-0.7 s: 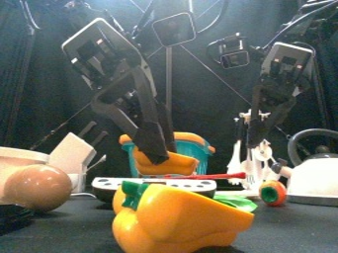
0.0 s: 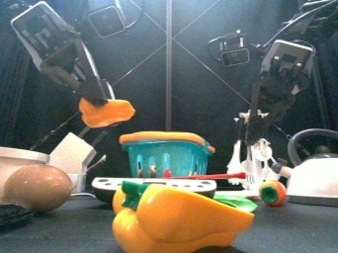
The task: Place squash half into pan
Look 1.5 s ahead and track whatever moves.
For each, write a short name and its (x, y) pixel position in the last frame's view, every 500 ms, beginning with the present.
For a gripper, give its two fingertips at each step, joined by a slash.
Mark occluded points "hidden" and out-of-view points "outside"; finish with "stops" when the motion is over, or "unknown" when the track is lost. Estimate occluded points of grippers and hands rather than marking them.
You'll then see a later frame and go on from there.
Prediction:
orange squash half: (106, 113) (67, 134) (44, 146) hidden
left gripper: (100, 107)/(114, 105) (63, 131)/(74, 130) (42, 150)/(51, 148) (42, 159)/(52, 158)
right gripper: (249, 146)/(253, 144) (245, 148)/(250, 147) (243, 150)/(248, 149) (242, 151)/(247, 150)

